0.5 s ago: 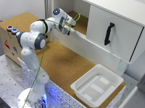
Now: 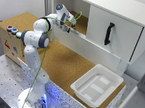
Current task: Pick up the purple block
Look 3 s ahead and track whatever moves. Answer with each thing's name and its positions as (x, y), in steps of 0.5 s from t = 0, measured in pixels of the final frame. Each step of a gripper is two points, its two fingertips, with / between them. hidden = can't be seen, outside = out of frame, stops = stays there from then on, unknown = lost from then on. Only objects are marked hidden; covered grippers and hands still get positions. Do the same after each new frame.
small purple block: hidden (72, 25) (72, 25) (72, 25) (72, 25) (69, 25) (67, 25)
gripper: (73, 23)/(67, 20) (74, 23)/(68, 20) (74, 24)/(69, 21) (75, 25)/(70, 22) (73, 23)/(71, 21) (71, 21)/(70, 20) (68, 24)/(66, 23)

